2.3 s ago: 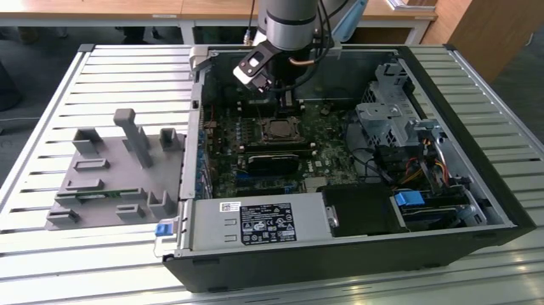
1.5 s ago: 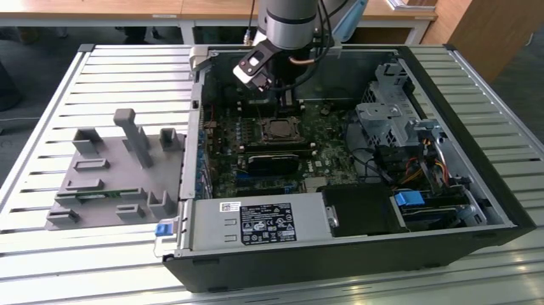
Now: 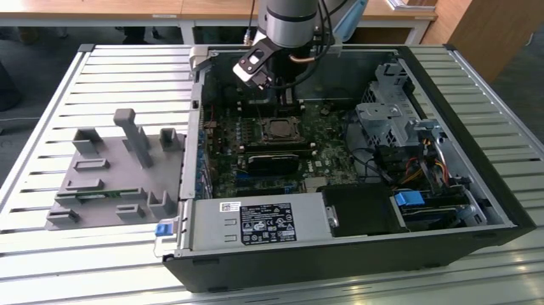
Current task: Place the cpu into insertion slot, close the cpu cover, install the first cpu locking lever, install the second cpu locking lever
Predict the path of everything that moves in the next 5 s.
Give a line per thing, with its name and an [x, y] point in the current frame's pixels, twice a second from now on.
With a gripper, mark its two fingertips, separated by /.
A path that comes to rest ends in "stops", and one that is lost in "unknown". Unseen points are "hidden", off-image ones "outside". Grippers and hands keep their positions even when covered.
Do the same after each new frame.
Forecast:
gripper: [281, 118]/[281, 118] [281, 118]/[281, 118] [281, 118]/[281, 117] [281, 117]/[281, 117] [281, 116]/[281, 116] [281, 115]/[281, 115] [281, 114]/[281, 114] [282, 112]/[282, 112] [282, 110]/[282, 110] stops

